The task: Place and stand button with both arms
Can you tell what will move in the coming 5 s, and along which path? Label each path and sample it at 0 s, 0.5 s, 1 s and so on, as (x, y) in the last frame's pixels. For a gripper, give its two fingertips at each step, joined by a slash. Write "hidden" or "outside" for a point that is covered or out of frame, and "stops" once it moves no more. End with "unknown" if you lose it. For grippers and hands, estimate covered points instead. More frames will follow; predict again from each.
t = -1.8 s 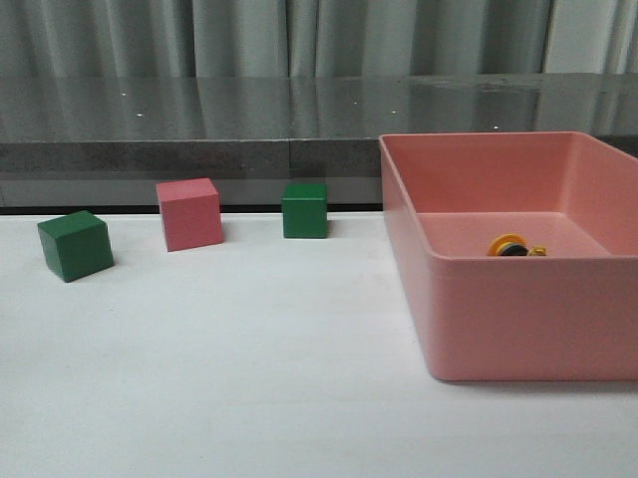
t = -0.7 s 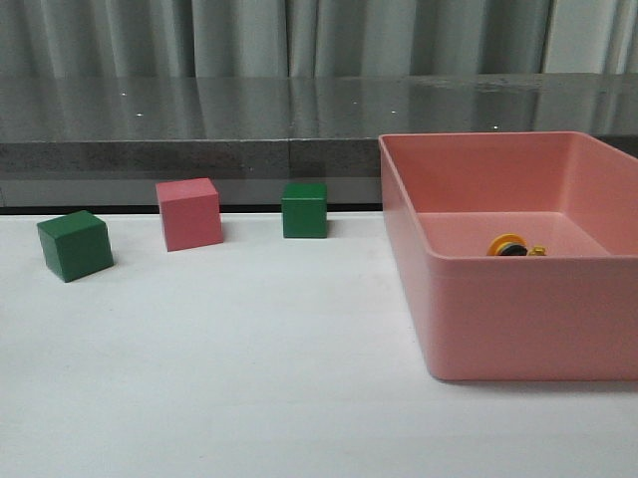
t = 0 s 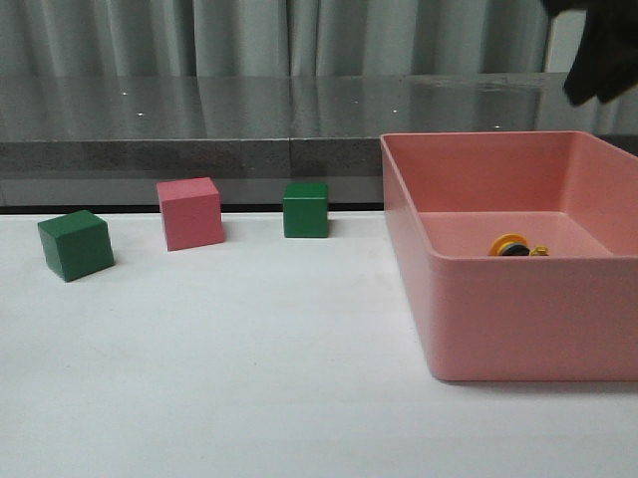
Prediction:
yellow-capped push button: (521, 256) (521, 256) (416, 261) (310, 266) (204, 271) (194, 297) (197, 303) stops
robot's right gripper: (577, 99)/(604, 98) (518, 231)/(581, 227) (523, 283)/(554, 280) (346, 96)/(366, 88) (219, 291)/(223, 269) (202, 309)/(210, 283) (195, 249)/(209, 229) outside outside outside outside

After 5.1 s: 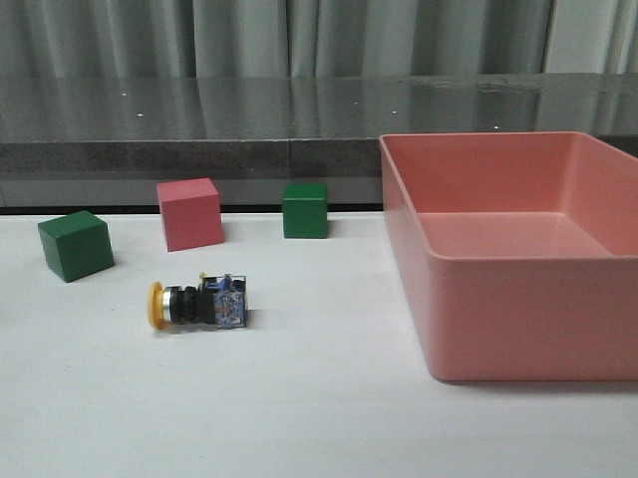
yellow-capped push button: (197, 303) (197, 303) (197, 303) (197, 303) (197, 303) (197, 303) (197, 303) (206, 272) (143, 163) (139, 189) (154, 254)
robot's left gripper: outside outside outside (103, 120)/(113, 135) (166, 135)/(179, 148) (188, 234)/(187, 269) (196, 315)/(194, 348) (199, 317)/(198, 336) (134, 131)/(121, 152) (109, 187)/(86, 210) (151, 243)/(125, 264)

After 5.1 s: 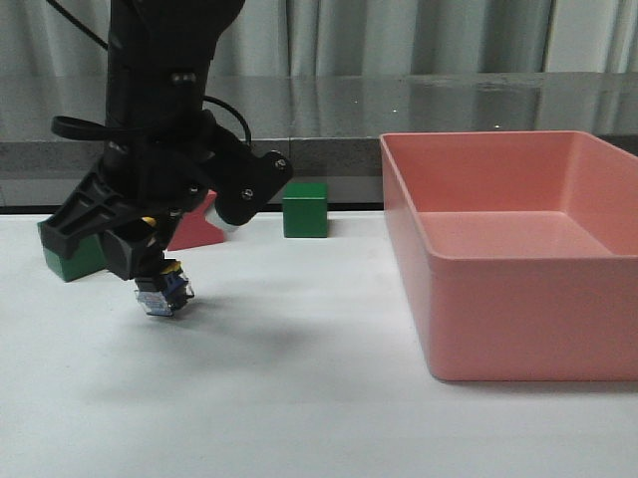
yellow-capped push button: (158, 267) (161, 281) stops
robot's left gripper: (151, 243)/(125, 264) (163, 242)/(125, 275) (129, 238)/(78, 278) outside outside outside stops

